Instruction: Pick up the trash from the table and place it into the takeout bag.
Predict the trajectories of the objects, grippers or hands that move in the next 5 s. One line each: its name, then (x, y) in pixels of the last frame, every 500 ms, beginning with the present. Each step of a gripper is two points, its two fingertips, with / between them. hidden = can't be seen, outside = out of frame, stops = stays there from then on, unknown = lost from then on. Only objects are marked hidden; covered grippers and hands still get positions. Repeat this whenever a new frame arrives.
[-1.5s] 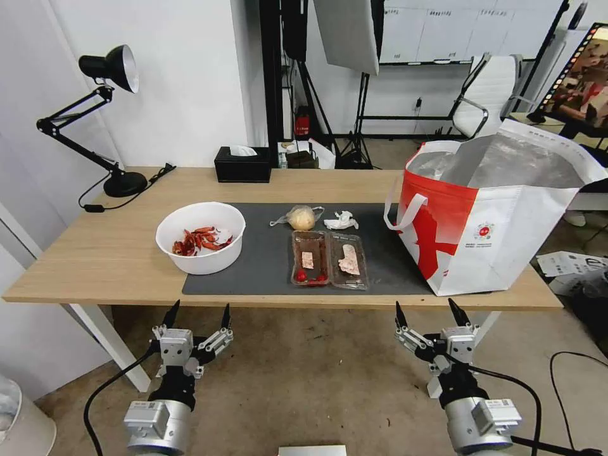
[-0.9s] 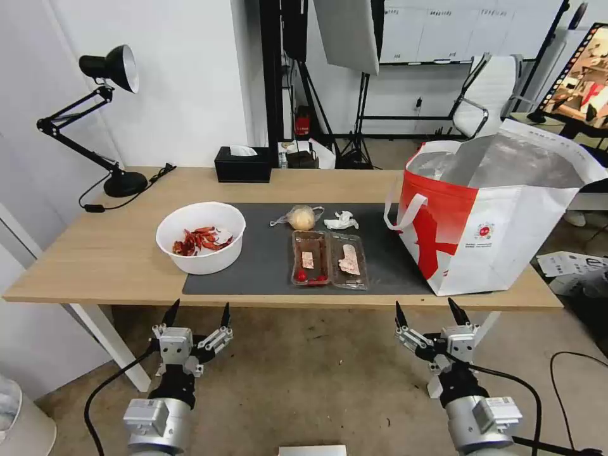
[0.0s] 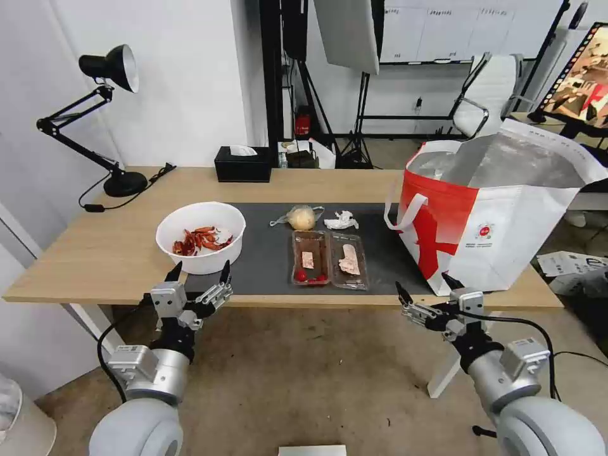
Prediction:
clear plastic clamshell food box: (329, 259) (329, 259) (329, 259) (329, 259) (329, 259) (329, 259) (330, 260) (333, 259) (331, 255) (313, 251) (312, 256)
robot's left gripper: (179, 265)/(228, 262) (179, 268)/(229, 266) (179, 272)/(229, 270) (174, 279)/(223, 276) (169, 289)/(218, 284) stops
robot's right gripper: (444, 276)/(398, 284) (440, 277)/(394, 286) (421, 275)/(384, 267) (343, 295)/(325, 267) (320, 290)/(304, 260) (327, 293)/(312, 262) (332, 293)/(318, 262) (337, 290)/(323, 258) (352, 279)/(335, 250) (324, 256)/(301, 234) (322, 241)/(303, 216)

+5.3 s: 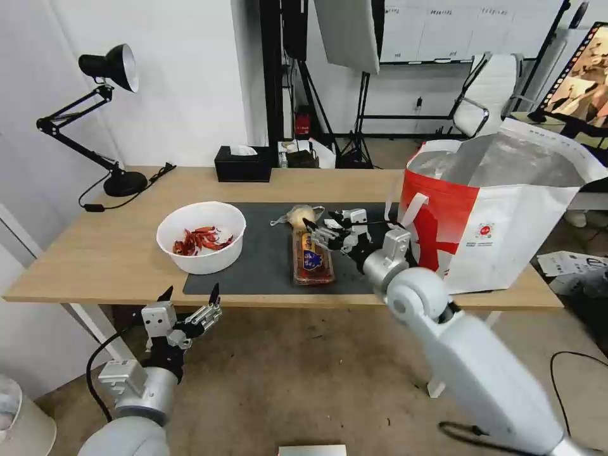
clear plastic clamshell food box: (313, 256) (313, 256) (313, 256) (313, 256) (313, 256) (313, 256) (313, 256) (314, 255) (315, 255) (337, 183) (359, 112)
robot's left gripper: (170, 289)/(218, 285) (188, 277)/(231, 273) (245, 267)/(269, 250) (274, 265)/(296, 248) (285, 259)/(308, 243) (289, 262)/(312, 245) (298, 267)/(318, 250) (303, 262)/(311, 255) (306, 258)/(306, 258) (295, 216)/(295, 216) (334, 115)/(334, 115)
robot's right gripper: (331, 213)/(305, 219) (321, 218)/(314, 223) (313, 233)/(313, 233) (311, 233)/(311, 233) (314, 236)/(314, 236) (315, 237)/(315, 237) (316, 236)/(316, 236) (315, 236)/(315, 236) (317, 238)/(317, 239) (367, 195)/(356, 195) (374, 249)/(343, 255)

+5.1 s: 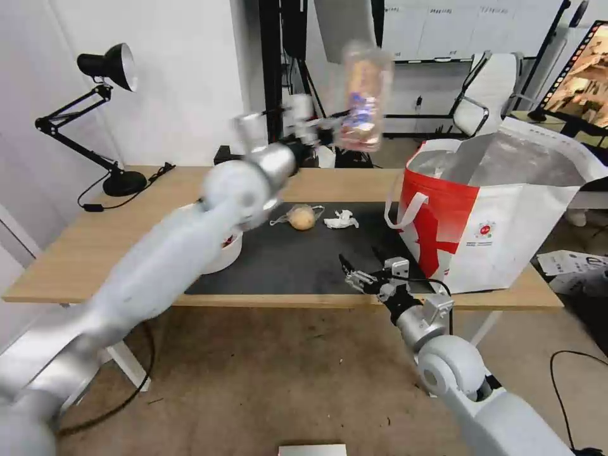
clear plastic clamshell food box: (364, 98) (443, 112) (463, 123) (456, 142) (449, 162) (444, 178) hidden hidden hidden hidden hidden
robot's left gripper: (357, 110)/(357, 110) (426, 126)/(426, 126) (440, 131)/(440, 131) (454, 132)/(455, 133) (461, 126)/(476, 151) (356, 129)/(390, 163) (236, 190)/(278, 214) (176, 277)/(222, 291) (180, 296)/(224, 309) stops
robot's right gripper: (376, 250)/(341, 257) (373, 263)/(337, 271) (372, 262)/(336, 270) (371, 265)/(336, 274) (374, 271)/(338, 280) (402, 270)/(363, 275) (432, 264)/(385, 275) (461, 287)/(410, 296) (451, 308)/(404, 315) (448, 309)/(402, 317) (403, 284)/(361, 298)

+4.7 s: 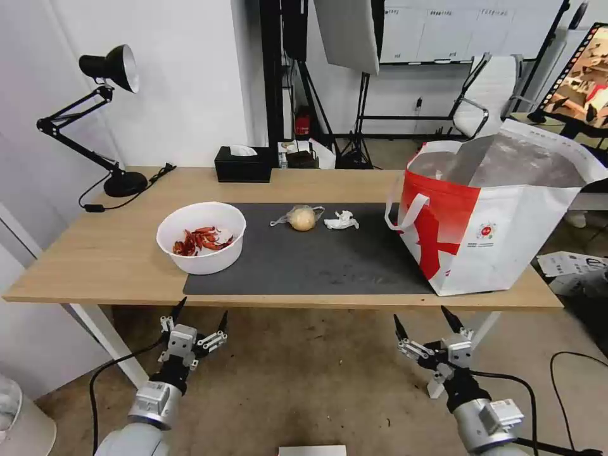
crumpled white tissue: (342, 221) (342, 221) (342, 221) (342, 221) (342, 221) (342, 221) (342, 221) (342, 221) (341, 218) (343, 200) (363, 150)
robot's right gripper: (443, 308)/(396, 317) (373, 259)/(335, 275) (341, 219)/(305, 226) (357, 206)/(323, 206) (358, 208)/(326, 206) (360, 218)/(328, 219) (362, 224)/(330, 225) (360, 226)/(329, 226) (348, 226)/(332, 226) (341, 209)/(341, 208) (352, 151)/(352, 151)

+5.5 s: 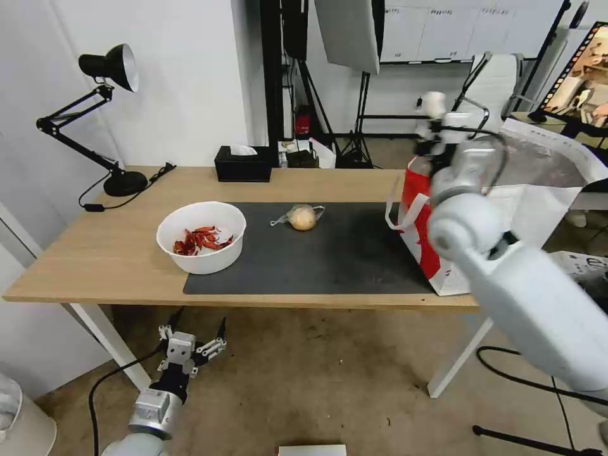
crumpled white tissue: (432, 105) (470, 136) hidden hidden hidden hidden hidden hidden hidden hidden hidden
robot's left gripper: (181, 308)/(226, 318) (189, 305)/(233, 318) (191, 303)/(235, 316) (188, 294)/(233, 307) (188, 302)/(233, 314) (190, 309)/(234, 319) (190, 312)/(234, 322) (190, 310)/(234, 320) (188, 301)/(232, 312) (183, 305)/(228, 315) (177, 309)/(223, 318)
robot's right gripper: (439, 117)/(439, 117) (477, 151)/(466, 150) (499, 149)/(456, 147) (423, 171)/(381, 176) (418, 271)/(374, 284) (417, 311)/(375, 320) (413, 314)/(371, 323) (410, 304)/(368, 315) (383, 210)/(346, 226) (338, 182)/(304, 193) (320, 200)/(290, 209)

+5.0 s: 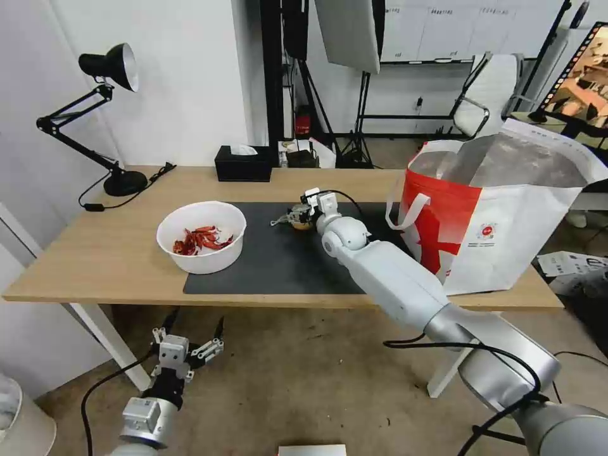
round bun in clear plastic wrap: (301, 218) (301, 218) (303, 216) (325, 165) (436, 108) (473, 154) (466, 164) hidden hidden hidden hidden
robot's right gripper: (320, 200)/(290, 209) (317, 212)/(289, 222) (314, 212)/(298, 218) (324, 168)/(321, 169) (459, 98)/(455, 99) (483, 155)/(466, 157) (494, 158)/(448, 164) (497, 161)/(446, 168) (483, 142)/(433, 141) (426, 229)/(382, 238) (422, 298)/(378, 304)

